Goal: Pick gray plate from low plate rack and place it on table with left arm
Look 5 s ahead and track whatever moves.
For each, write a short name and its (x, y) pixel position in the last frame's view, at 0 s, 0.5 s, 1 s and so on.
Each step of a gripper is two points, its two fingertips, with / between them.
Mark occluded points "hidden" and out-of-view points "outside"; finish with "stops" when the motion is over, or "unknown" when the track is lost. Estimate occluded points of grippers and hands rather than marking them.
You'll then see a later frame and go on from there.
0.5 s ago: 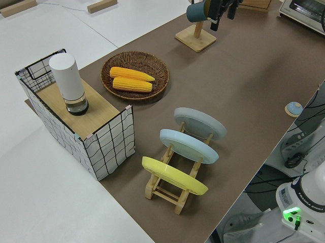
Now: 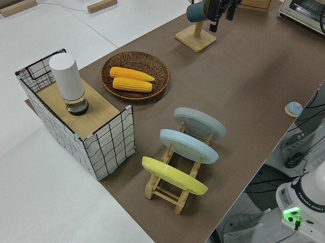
gray plate: (200, 124) (200, 124) (200, 124) (200, 124) (200, 124) (200, 124) (200, 124) (201, 123) (202, 120) (203, 118) (210, 104)
black robot gripper: (213, 31)/(229, 20) (208, 36)/(224, 26) (203, 41)/(218, 32) (189, 68)/(205, 57) (182, 94)/(198, 80) (182, 111)/(196, 98) (189, 119)/(196, 111) (192, 121)/(196, 114) (193, 118)/(197, 112) (194, 115)/(198, 109) (201, 102)/(205, 96)

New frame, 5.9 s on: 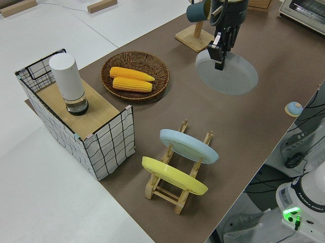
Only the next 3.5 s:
gray plate: (226, 72) (235, 59) (233, 66) (227, 78) (220, 89) (215, 96) stops
black robot gripper: (219, 69)/(221, 63) (227, 58)/(229, 53) (225, 66)/(226, 61) (220, 76)/(221, 72) (215, 83)/(217, 79) (211, 85)/(216, 78) (209, 75)/(220, 61) (208, 53)/(222, 39)

